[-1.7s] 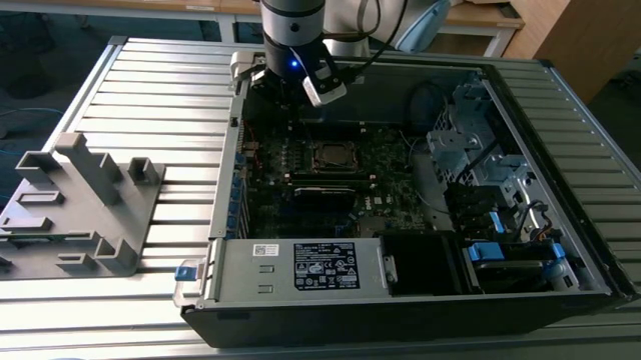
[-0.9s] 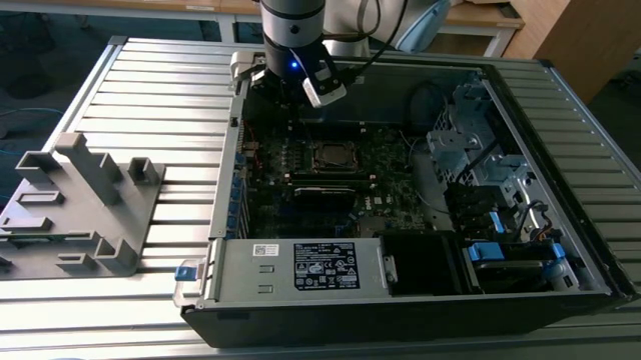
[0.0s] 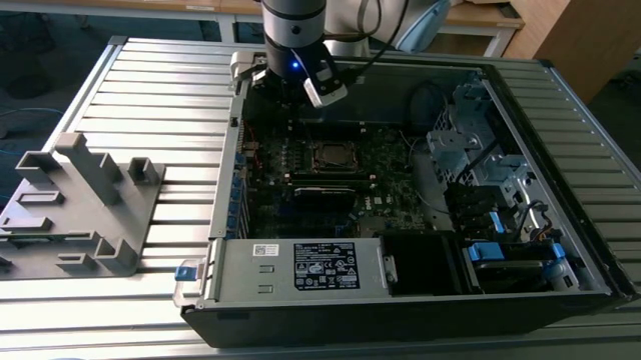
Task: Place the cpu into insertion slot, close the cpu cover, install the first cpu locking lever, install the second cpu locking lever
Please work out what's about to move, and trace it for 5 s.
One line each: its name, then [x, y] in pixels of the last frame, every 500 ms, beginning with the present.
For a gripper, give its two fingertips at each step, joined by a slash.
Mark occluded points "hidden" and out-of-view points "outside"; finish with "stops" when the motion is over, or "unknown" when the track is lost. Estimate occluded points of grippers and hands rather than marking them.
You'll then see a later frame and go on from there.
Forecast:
metal cpu locking lever: [306, 130] [308, 129] [310, 128] [314, 127] [314, 127] [316, 127] [330, 133] stops
gripper: [297, 119]/[297, 119] [301, 119]/[301, 119] [306, 119]/[306, 119] [311, 119]/[311, 119] [312, 119]/[312, 119] [313, 119]/[313, 119] [317, 119]/[317, 119] [318, 119]/[318, 119] stops

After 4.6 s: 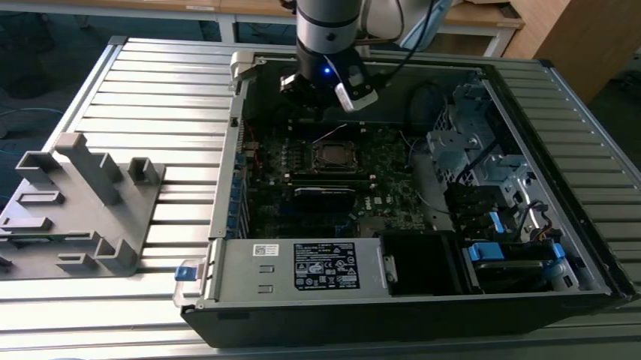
gripper: [320, 121]/[320, 121] [323, 121]/[323, 121] [325, 121]/[324, 121] [325, 122]/[325, 122] [325, 124]/[325, 124] [328, 124]/[328, 124] [329, 125]/[329, 125] stops

